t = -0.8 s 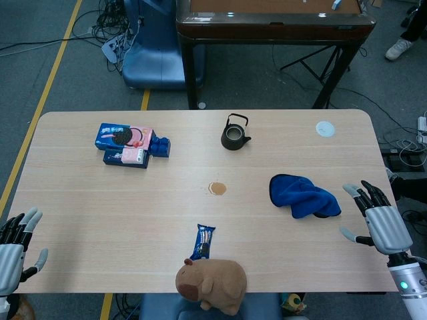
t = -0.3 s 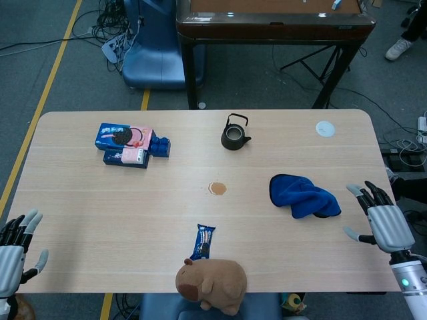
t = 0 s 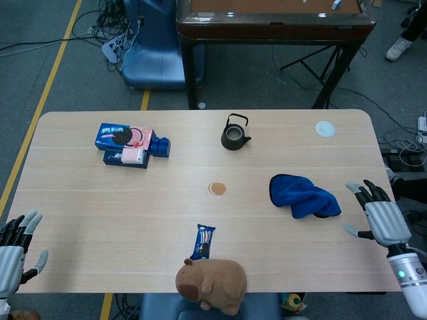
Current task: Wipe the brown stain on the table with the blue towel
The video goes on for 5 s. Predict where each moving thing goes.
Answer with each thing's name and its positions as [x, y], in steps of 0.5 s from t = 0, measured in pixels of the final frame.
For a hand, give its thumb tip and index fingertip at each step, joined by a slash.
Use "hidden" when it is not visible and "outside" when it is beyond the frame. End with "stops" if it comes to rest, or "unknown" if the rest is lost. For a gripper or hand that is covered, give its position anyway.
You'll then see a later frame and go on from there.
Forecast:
blue towel: [303, 195] [303, 195] [303, 195] [294, 192] [259, 183] [226, 185] [216, 191] [218, 190] [222, 187] [214, 191] [203, 200]
left robot hand: [46, 251]/[41, 215] [45, 251]/[41, 215] [43, 251]/[37, 215] [41, 252]/[35, 215] [38, 253]/[33, 215] [34, 255]/[27, 217] stops
right robot hand: [346, 226]/[346, 184] [332, 215]/[332, 177] [315, 211]/[316, 179] [299, 199]/[297, 175] [263, 189]/[257, 166] [229, 190]/[220, 169] [220, 198]/[211, 177] [229, 195]/[221, 175] [236, 190]/[228, 171] [224, 199]/[216, 180] [211, 211]/[202, 193]

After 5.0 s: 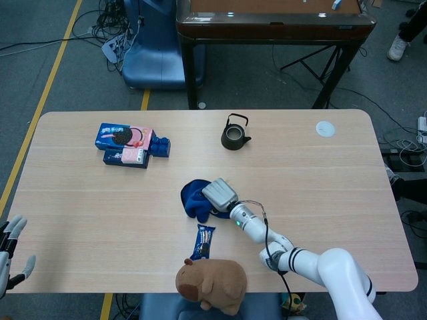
blue towel: [203, 200] [220, 189] [231, 180] [226, 181] [208, 197] [212, 196] [234, 179] [259, 168] [272, 168] [275, 172] [276, 174]
left robot hand: [33, 256]/[26, 219] [33, 256]/[26, 219] [33, 256]/[26, 219] [33, 256]/[26, 219] [33, 256]/[25, 219] [33, 256]/[26, 219] [34, 256]/[27, 219] [35, 256]/[28, 219] [36, 255]/[29, 219] [39, 254]/[33, 217] [43, 252]/[37, 216]
right robot hand: [211, 211]/[202, 193] [234, 192]/[226, 174] [246, 183]/[239, 165] [236, 190]/[229, 172] [217, 207]/[207, 189] [227, 199]/[218, 181] [250, 180]/[243, 159] [273, 169]/[267, 146] [282, 171]/[276, 139] [294, 178]/[290, 139] [320, 189]/[320, 147]

